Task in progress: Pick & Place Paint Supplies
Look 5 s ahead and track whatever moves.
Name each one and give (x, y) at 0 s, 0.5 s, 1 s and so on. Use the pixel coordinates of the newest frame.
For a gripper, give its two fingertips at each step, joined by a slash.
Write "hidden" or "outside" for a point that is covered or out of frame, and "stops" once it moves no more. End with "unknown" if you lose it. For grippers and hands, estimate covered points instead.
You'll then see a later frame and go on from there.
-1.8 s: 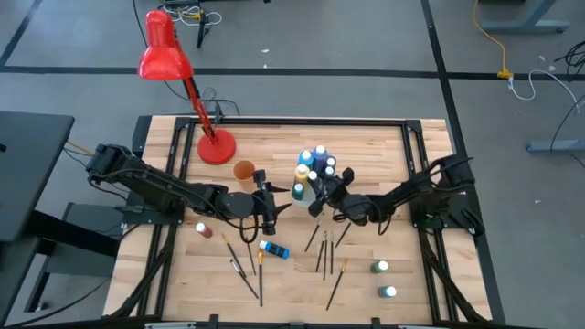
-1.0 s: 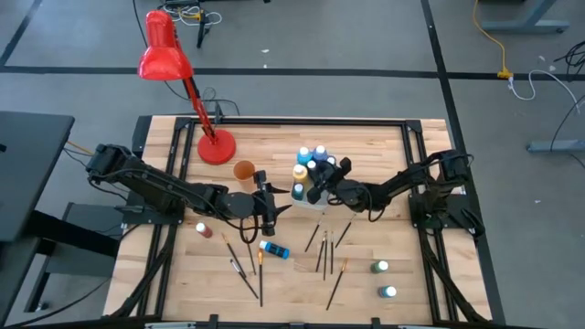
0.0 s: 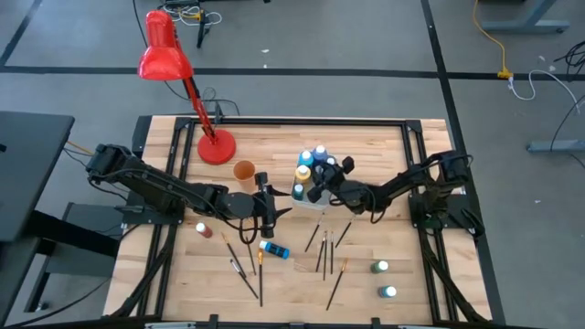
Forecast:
green paint bottle: (378, 267) (378, 267) (378, 267) (378, 267) (378, 267) (378, 267) (378, 267) (378, 268) (365, 260) (337, 221) (323, 184)
robot's right gripper: (310, 166)/(316, 161) (310, 183)/(316, 174) (332, 223)/(330, 213) (356, 244)/(351, 236) (357, 246)/(352, 238) (373, 275)/(362, 261) (381, 279)/(373, 265) (382, 274)/(376, 264) (363, 273)/(359, 265) (332, 222)/(331, 214) (318, 184)/(320, 177)

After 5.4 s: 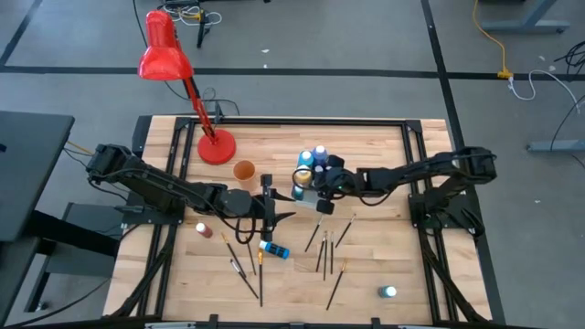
light blue paint bottle with black label: (274, 249) (274, 249) (274, 249) (274, 249) (274, 249) (274, 249) (274, 249) (275, 249) (278, 249) (285, 246) (290, 240)
robot's left gripper: (295, 201)/(295, 213) (295, 201)/(295, 213) (295, 204)/(294, 216) (295, 204)/(294, 216) (288, 209)/(287, 220) (267, 233)/(265, 243) (265, 235)/(261, 249) (268, 242)/(264, 254) (268, 246)/(266, 253) (276, 238)/(273, 245) (282, 231)/(278, 237)
robot's right gripper: (312, 185)/(313, 179) (309, 182)/(310, 174) (309, 182)/(311, 174) (310, 180)/(313, 167) (308, 187)/(311, 174) (306, 207)/(307, 193) (302, 206)/(304, 193) (302, 207)/(304, 193) (303, 212)/(303, 198) (301, 243)/(298, 232) (296, 239)/(295, 239)

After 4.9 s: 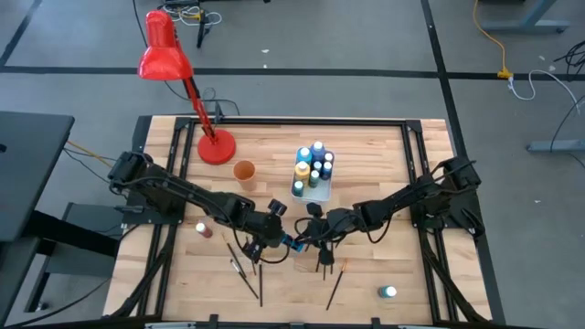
light blue paint bottle with black label: (290, 241) (291, 237) (293, 236) (295, 230) (295, 230) (295, 229) (296, 228) (297, 228) (316, 205) (327, 188) (326, 179)
robot's left gripper: (282, 231)/(278, 238) (284, 229)/(279, 235) (286, 228)/(282, 235) (297, 229)/(293, 236) (297, 229)/(293, 236) (298, 229)/(293, 236) (299, 228)/(295, 234) (301, 224)/(296, 232) (302, 198)/(300, 211) (290, 177)/(290, 191) (291, 176)/(292, 190)
robot's right gripper: (296, 243)/(296, 241) (294, 233)/(294, 233) (297, 241)/(297, 241) (298, 234)/(298, 234) (299, 244)/(298, 242) (302, 238)/(301, 223) (297, 235)/(295, 219) (297, 233)/(296, 224) (306, 226)/(306, 217) (329, 181)/(333, 174) (321, 179)/(326, 172)

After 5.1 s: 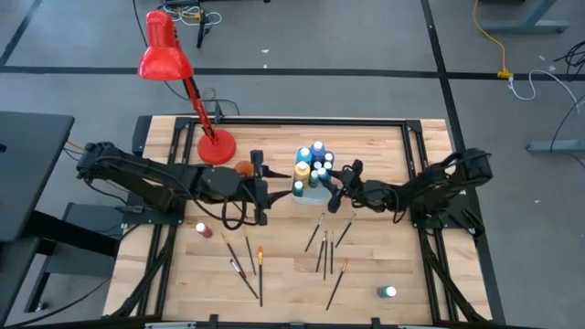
robot's left gripper: (291, 177)/(292, 190) (291, 177)/(291, 191) (290, 177)/(291, 191) (290, 177)/(291, 191) (270, 170)/(274, 181) (245, 199)/(249, 209) (215, 236)/(220, 245) (202, 222)/(209, 231) (200, 220)/(208, 228) (200, 226)/(208, 233) (203, 229)/(210, 235)

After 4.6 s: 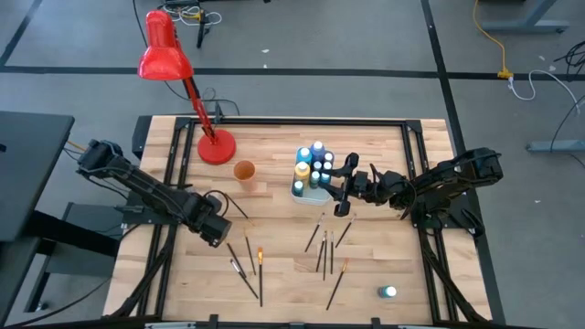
red paint bottle: hidden hidden (267, 223) (294, 192) hidden hidden hidden hidden hidden hidden hidden
robot's left gripper: (200, 226)/(208, 232) (206, 230)/(213, 236) (261, 213)/(265, 220) (291, 178)/(293, 188) (304, 186)/(303, 194) (303, 182)/(301, 190) (302, 185)/(299, 193) (304, 184)/(302, 193) (303, 187)/(299, 196) (308, 185)/(305, 195) (310, 184)/(307, 194)
robot's right gripper: (318, 182)/(320, 171) (318, 182)/(320, 171) (312, 184)/(314, 173) (320, 181)/(322, 171) (336, 188)/(339, 180) (322, 191)/(324, 184) (311, 191)/(311, 191) (308, 193)/(308, 193) (309, 193)/(309, 193) (311, 194)/(311, 194) (315, 192)/(315, 192)

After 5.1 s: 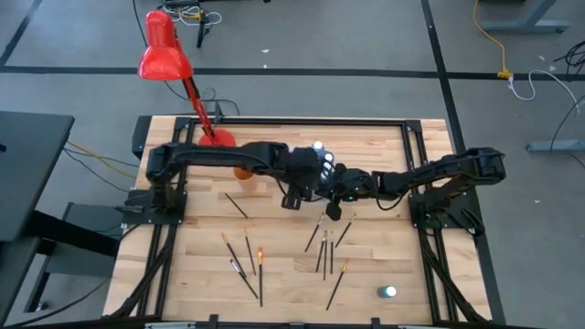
robot's left gripper: (311, 181)/(308, 192) (297, 177)/(294, 188) (282, 181)/(282, 192) (284, 184)/(283, 195) stops
robot's right gripper: (316, 193)/(316, 193) (316, 197)/(316, 197) (343, 235)/(337, 225) (394, 276)/(380, 271) (395, 281)/(381, 276) (398, 287)/(385, 282) (401, 296)/(388, 291) (401, 305)/(389, 302) (396, 307)/(384, 304) (393, 305)/(385, 303) (390, 305)/(385, 303)

